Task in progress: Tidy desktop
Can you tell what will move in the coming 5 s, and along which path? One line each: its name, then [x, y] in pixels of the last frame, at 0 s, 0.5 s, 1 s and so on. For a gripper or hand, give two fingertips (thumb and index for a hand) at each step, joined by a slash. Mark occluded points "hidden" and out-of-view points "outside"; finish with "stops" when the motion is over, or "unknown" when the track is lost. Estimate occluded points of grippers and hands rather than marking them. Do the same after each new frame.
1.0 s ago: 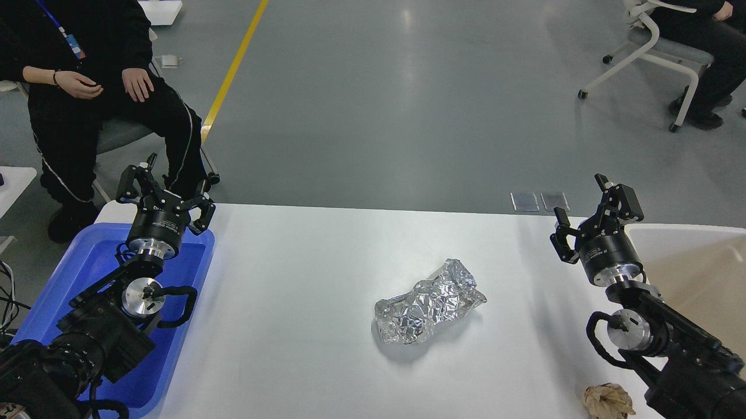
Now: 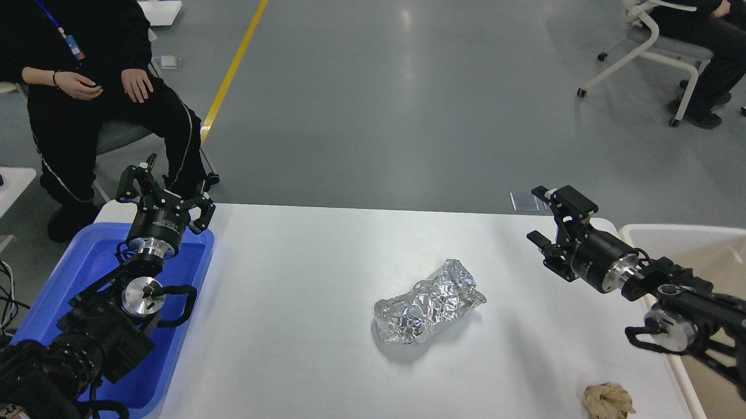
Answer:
crumpled aluminum foil tray: [429, 305] [429, 305] [429, 305] [429, 305] [429, 305] [430, 307] [433, 309] [454, 271] [471, 233] [529, 186] [675, 186]
robot's right gripper: [540, 182]/[534, 221] [507, 222]/[533, 246] [471, 259]/[507, 253] [455, 277]/[488, 261] [456, 291]/[488, 277] [464, 284]/[464, 284] [462, 283]/[462, 283] [479, 246]/[479, 246] [500, 190]/[500, 190] [556, 154]/[556, 154] [731, 201]/[731, 201]

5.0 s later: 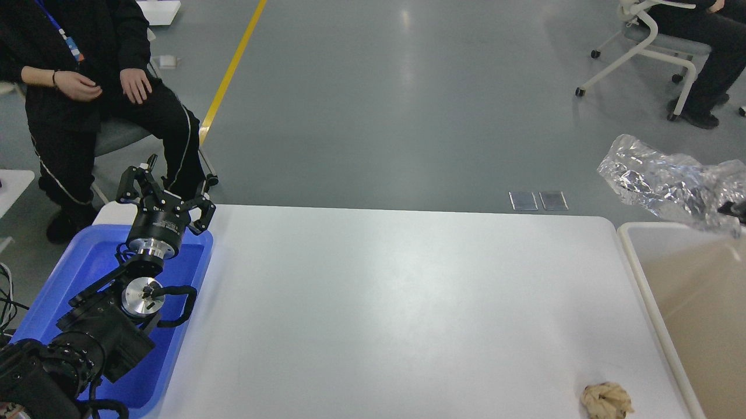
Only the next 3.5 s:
crumpled aluminum foil tray: [676, 186] [713, 274] hidden hidden hidden hidden hidden hidden
human hand on the right: [150, 91]/[146, 99] [153, 91]/[148, 99] [153, 91]/[148, 99] [153, 91]/[148, 99] [153, 91]/[148, 99] [152, 91]/[147, 99] [152, 91]/[147, 99] [120, 77]/[124, 90]
robot's right gripper: [732, 201]/[732, 201] outside outside outside outside outside outside/[717, 211] [668, 131]/[623, 162]

